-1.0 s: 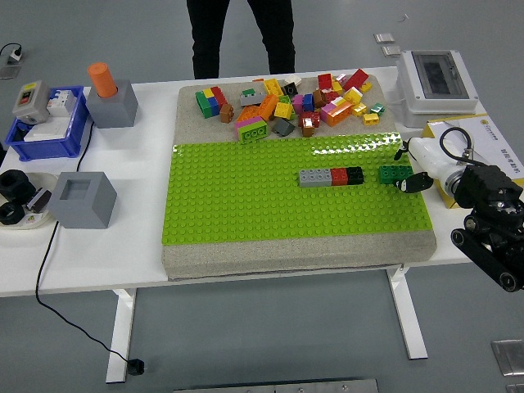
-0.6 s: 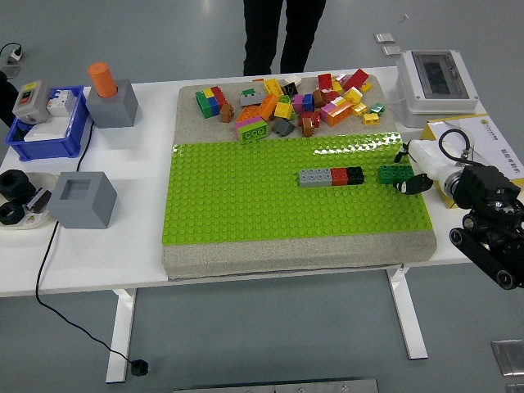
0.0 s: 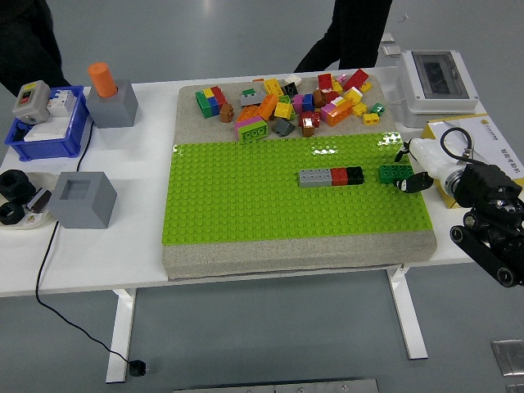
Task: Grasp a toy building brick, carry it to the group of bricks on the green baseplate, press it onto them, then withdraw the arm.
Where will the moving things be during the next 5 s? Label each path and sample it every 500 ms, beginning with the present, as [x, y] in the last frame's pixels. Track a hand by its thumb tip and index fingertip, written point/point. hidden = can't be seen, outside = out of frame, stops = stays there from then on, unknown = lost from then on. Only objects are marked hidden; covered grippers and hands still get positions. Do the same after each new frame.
dark green long brick: [395, 174] [395, 174] [395, 174] [395, 174] [387, 169] [343, 162] [314, 172] stops
yellow square brick: [283, 111] [283, 111] [283, 111] [286, 106] [280, 26] [310, 14] [315, 1] [335, 7] [355, 52] hidden hidden
white and black robot hand: [395, 184]/[396, 161] [394, 184]/[395, 162] [392, 184]/[395, 165] [391, 185]/[394, 166] [385, 179]/[387, 160] [340, 173]/[342, 154] [312, 182]/[314, 164] stops
human hand on the left: outside [151, 25]/[158, 38] [254, 61]/[255, 74] [289, 97]/[290, 111] [273, 18]/[279, 37] [304, 8]/[308, 26] [307, 2]/[316, 11] [332, 3]/[339, 22] [341, 35]/[346, 53] [214, 2]/[211, 7] [210, 7]/[211, 12]
human hand on the right: outside outside outside [312, 4]/[313, 11] [279, 16]/[282, 35] [313, 8]/[311, 25] [318, 1]/[314, 9] [340, 2]/[337, 15] [357, 41]/[359, 60] [393, 160]/[402, 174] [345, 70]/[356, 74]

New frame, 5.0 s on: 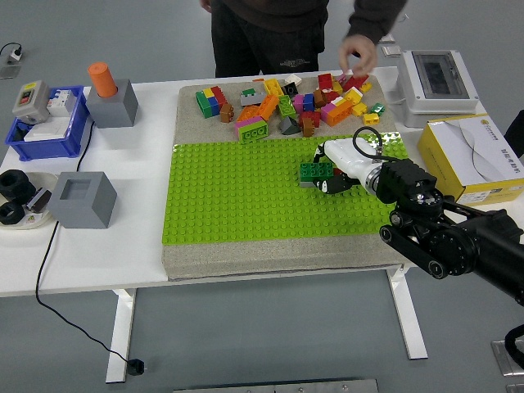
white and black robot hand: [314, 183]/[315, 163] [312, 182]/[311, 161] [309, 185]/[309, 152] [302, 192]/[311, 158] [303, 193]/[314, 165] [304, 195]/[315, 169] [303, 195]/[314, 169] [304, 196]/[315, 170] [305, 187]/[316, 162] [323, 157]/[333, 134] [404, 170]/[409, 144]
human hand on the left: [210, 7]/[211, 12] [126, 10]/[124, 16] outside outside outside outside outside outside outside outside outside
human hand on the right: [345, 70]/[356, 74] [259, 39]/[265, 43] outside outside outside outside outside outside outside outside outside

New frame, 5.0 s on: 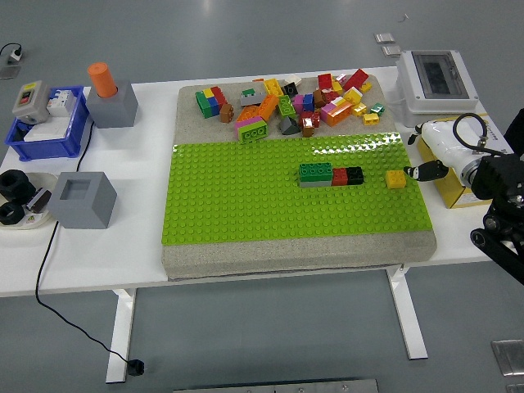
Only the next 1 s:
white and black robot hand: [404, 170]/[409, 144] [396, 170]/[398, 142] [388, 169]/[391, 142]

